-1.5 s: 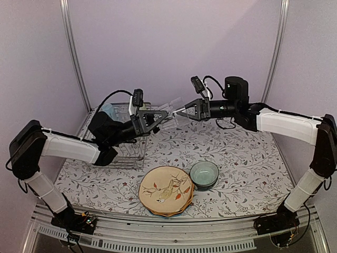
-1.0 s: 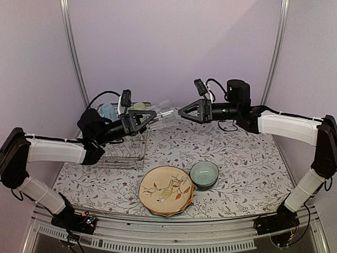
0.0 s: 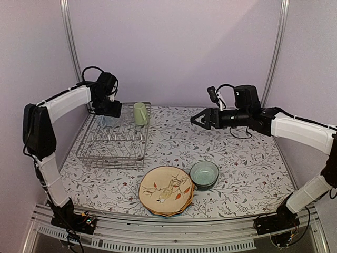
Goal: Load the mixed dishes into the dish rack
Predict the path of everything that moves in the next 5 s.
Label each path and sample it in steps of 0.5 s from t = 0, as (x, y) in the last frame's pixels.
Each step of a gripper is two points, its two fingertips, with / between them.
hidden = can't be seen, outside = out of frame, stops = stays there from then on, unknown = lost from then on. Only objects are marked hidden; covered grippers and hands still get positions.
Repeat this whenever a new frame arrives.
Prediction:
robot's left gripper: (106, 114)/(119, 115) (109, 118)/(121, 120) (110, 120)/(122, 122) (108, 120)/(120, 121) (105, 119)/(122, 120) (101, 103)/(119, 103) (121, 135)/(136, 138) (129, 164)/(143, 167) (135, 185)/(146, 187) (138, 190)/(145, 190) (138, 189)/(144, 189)
robot's right gripper: (191, 121)/(201, 121) (192, 125)/(202, 125) (192, 129)/(203, 128) (193, 130)/(203, 130) (193, 131)/(203, 130) (193, 144)/(205, 141) (180, 168)/(189, 161) (179, 176)/(185, 170) (180, 177)/(184, 172) (181, 174)/(183, 172) (178, 170)/(178, 170)

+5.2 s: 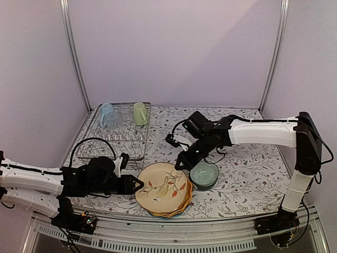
cream plate with bird pattern: (161, 188) (160, 186) (161, 185) (161, 182) (159, 175) (142, 141) (93, 106) (78, 115) (82, 125) (85, 128) (87, 129)
robot's left gripper: (137, 185)/(144, 184) (136, 178)/(144, 179) (143, 178)/(147, 179) (144, 178)/(144, 178) (141, 168)/(141, 168) (123, 136)/(123, 136) (76, 104)/(77, 104) (63, 113)/(63, 113) (69, 118)/(69, 118) (74, 122)/(75, 122) (77, 122)/(78, 122)
robot's right gripper: (176, 169)/(177, 168) (174, 165)/(174, 164) (175, 163)/(175, 162) (176, 162)/(176, 162) (173, 157)/(179, 148) (181, 122)/(194, 111) (180, 129)/(194, 119) (179, 131)/(193, 121) (178, 135)/(192, 125) (180, 139)/(193, 129) (180, 142)/(193, 132)

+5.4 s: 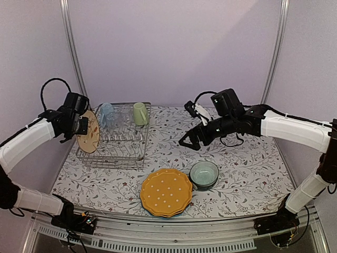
yellow polka-dot plate: (166, 192) (166, 192) (166, 192) (166, 192) (166, 192) (165, 191) (164, 184) (163, 174) (167, 160) (171, 147) (163, 146)
robot's left gripper: (77, 126)/(78, 126) (82, 129)/(83, 129) (77, 131)/(87, 133) (70, 121)/(88, 121) (70, 117)/(90, 117) (72, 119)/(91, 119) (79, 118)/(98, 118) (108, 120)/(123, 122) (142, 143)/(156, 143) (152, 144)/(157, 143) (153, 141)/(155, 141)
robot's right gripper: (180, 143)/(193, 133) (180, 145)/(193, 135) (182, 148)/(194, 138) (179, 173)/(187, 164) (177, 177)/(180, 173) (177, 174)/(177, 173) (176, 171)/(177, 171) (177, 155)/(177, 155) (185, 132)/(185, 131) (190, 131)/(190, 131) (190, 129)/(192, 128)

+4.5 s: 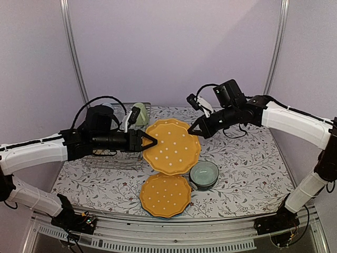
yellow polka-dot plate: (171, 147) (163, 146) (139, 133) (101, 117) (92, 121) (92, 126) (95, 133) (98, 137) stops
robot's left gripper: (151, 143)/(157, 142) (153, 141)/(155, 141) (122, 128)/(125, 128) (81, 113)/(85, 113) (80, 115)/(84, 116) (81, 119)/(85, 119) (87, 128)/(91, 129) (90, 130)/(93, 131) (85, 131)/(96, 133) (81, 120)/(97, 119) (83, 112)/(100, 110)
robot's right gripper: (189, 131)/(190, 131) (191, 129)/(192, 129) (185, 126)/(197, 118) (185, 126)/(197, 118) (185, 128)/(196, 120) (184, 129)/(196, 122) (184, 131)/(196, 124) (182, 136)/(194, 129) (176, 161)/(186, 150) (172, 174)/(180, 163) (176, 181)/(180, 175)

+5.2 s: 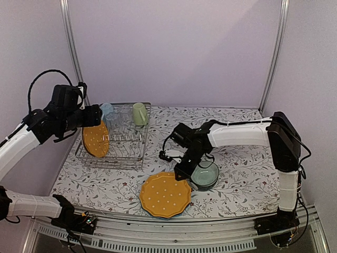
yellow polka-dot plate: (165, 195) (165, 195) (165, 180) (167, 154) (171, 140) (172, 141) (171, 141) (153, 136) (110, 119) (96, 121) (97, 126)
robot's left gripper: (85, 114)/(102, 113) (86, 117)/(103, 116) (99, 122)/(117, 123) (130, 132)/(143, 130) (148, 140)/(158, 136) (153, 141)/(159, 138) (154, 142)/(156, 141) (136, 138)/(138, 137) (93, 120)/(96, 119) (84, 121)/(87, 121) (85, 123)/(89, 123)
robot's right gripper: (177, 180)/(178, 178) (174, 176)/(175, 176) (176, 163)/(177, 163) (183, 137)/(184, 137) (189, 121)/(190, 121) (191, 127)/(191, 127) (191, 125)/(192, 124) (185, 129)/(194, 123) (185, 131)/(195, 125) (185, 134)/(195, 128) (185, 135)/(195, 128)

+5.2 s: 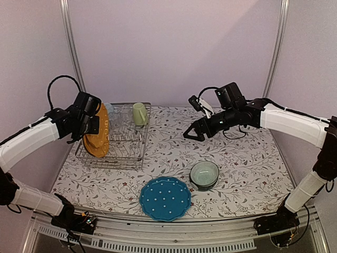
yellow polka-dot plate: (97, 126) (99, 129) (102, 136) stops
blue polka-dot plate: (165, 199) (165, 199) (165, 199) (165, 199) (165, 199) (165, 199) (165, 199) (166, 200) (163, 194) (166, 168) (170, 147)
robot's left gripper: (87, 123)/(90, 123) (90, 126)/(93, 126) (92, 136)/(96, 136) (88, 137)/(99, 137) (83, 122)/(102, 119) (87, 118)/(106, 114) (88, 119)/(108, 115) (87, 119)/(107, 115) (92, 120)/(110, 116) (107, 125)/(122, 121) (139, 136)/(152, 132)
robot's right gripper: (185, 135)/(195, 129) (185, 136)/(194, 129) (184, 138)/(194, 132) (179, 146)/(189, 139) (165, 174)/(173, 162) (172, 186)/(178, 175) (175, 186)/(178, 181) (173, 182)/(174, 181) (171, 174)/(171, 173) (175, 148)/(176, 148) (187, 128)/(188, 127)

